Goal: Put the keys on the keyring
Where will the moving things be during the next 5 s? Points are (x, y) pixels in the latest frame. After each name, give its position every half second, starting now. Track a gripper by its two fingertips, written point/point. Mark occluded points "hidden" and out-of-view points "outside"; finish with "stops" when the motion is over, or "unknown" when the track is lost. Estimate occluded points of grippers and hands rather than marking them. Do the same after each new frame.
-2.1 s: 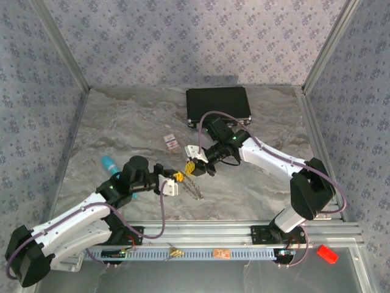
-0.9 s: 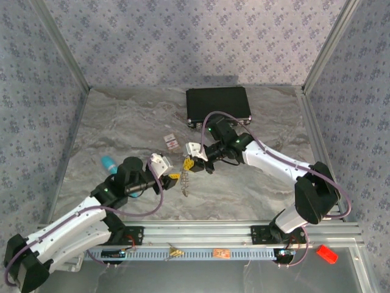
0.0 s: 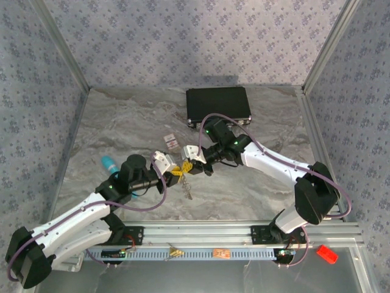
large metal keyring with keys: (185, 183) (185, 183) (186, 183) (186, 184) (184, 185) (184, 186) (183, 183) (177, 173) (168, 175) (165, 175) (163, 174)
robot's left gripper: (180, 169)/(182, 173) (182, 172)/(182, 172) (181, 172)/(181, 172) (181, 172)/(181, 172) (181, 172)/(182, 174) (182, 173)/(183, 175) (182, 173)/(182, 173) (171, 156)/(171, 156) (167, 161)/(167, 161) stops
robot's right gripper: (183, 171)/(183, 171) (183, 172)/(183, 171) (185, 171)/(184, 166) (185, 172)/(184, 170) (184, 174)/(184, 173) (184, 175)/(184, 175) (185, 174)/(184, 171) (181, 169)/(182, 164) (174, 179)/(176, 171) (168, 177)/(173, 167) (166, 171)/(167, 168)

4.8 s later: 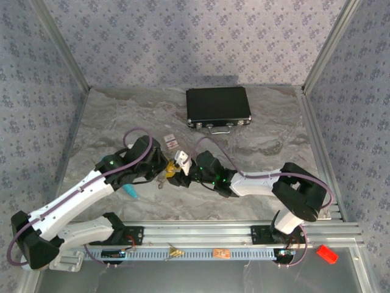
large metal keyring with keys: (163, 175) (162, 174) (162, 173) (161, 173) (160, 173) (159, 172) (160, 175) (167, 172) (182, 175) (180, 179) (184, 184)
robot's left gripper: (166, 162)/(166, 162) (164, 163)/(164, 163) (163, 164)/(163, 164) (163, 163)/(163, 163) (163, 164)/(163, 164) (162, 165)/(162, 165) (162, 164)/(162, 164) (144, 161)/(152, 151) (153, 153)/(163, 160) (175, 168)/(177, 175) (181, 173)/(182, 176)
robot's right gripper: (165, 174)/(169, 166) (167, 171)/(167, 171) (169, 171)/(169, 170) (175, 176)/(178, 170) (170, 170)/(173, 163) (165, 170)/(168, 163) (164, 165)/(164, 165) (168, 163)/(168, 163) (180, 160)/(180, 160) (186, 172)/(186, 171) (185, 174)/(185, 174)

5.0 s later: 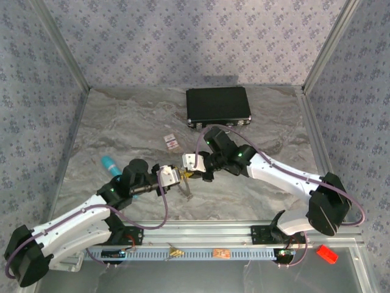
robot's right gripper: (185, 174)/(185, 174) (186, 174)/(186, 166) (188, 172)/(188, 168) (188, 173)/(188, 172) (186, 172)/(186, 172) (187, 174)/(187, 168) (185, 170)/(185, 170) (188, 170)/(188, 170) (187, 173)/(187, 173) (188, 173)/(187, 167) (189, 173)/(189, 167)

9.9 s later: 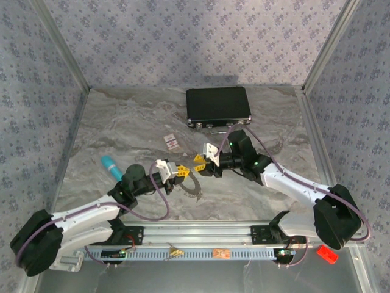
robot's left gripper: (189, 171)/(189, 171) (190, 171)/(190, 171) (188, 168)/(189, 171) (182, 166)/(187, 175) (184, 170)/(186, 174) stops
robot's right gripper: (194, 168)/(194, 162) (192, 172)/(191, 166) (191, 170)/(191, 170) (192, 171)/(192, 171) (189, 174)/(189, 173) (189, 173)/(189, 169) (193, 173)/(194, 166) (192, 172)/(192, 168) (191, 171)/(191, 170) (190, 171)/(190, 170) (193, 179)/(194, 172)

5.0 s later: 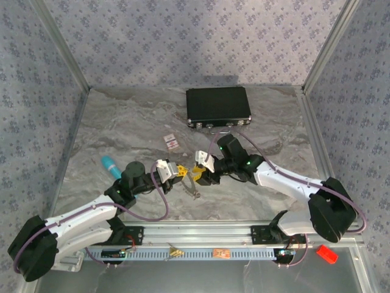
large metal keyring with keys: (190, 183) (188, 185) (190, 185) (195, 183) (191, 183) (187, 184) (190, 182) (182, 175) (169, 167) (186, 172) (192, 173)
robot's left gripper: (187, 170)/(187, 170) (186, 169)/(186, 169) (186, 170)/(186, 170) (187, 171)/(187, 171) (187, 171)/(187, 171) (186, 172)/(186, 172) (183, 167)/(188, 176) (144, 145)/(165, 158) (122, 145)/(147, 148) (122, 146)/(146, 147) (118, 148)/(141, 148)
robot's right gripper: (193, 179)/(193, 172) (188, 174)/(189, 173) (191, 171)/(191, 170) (194, 172)/(194, 171) (191, 173)/(191, 172) (192, 170)/(192, 170) (194, 170)/(194, 169) (179, 161)/(179, 160) (171, 157)/(171, 156) (211, 168)/(211, 167) (234, 175)/(235, 169)

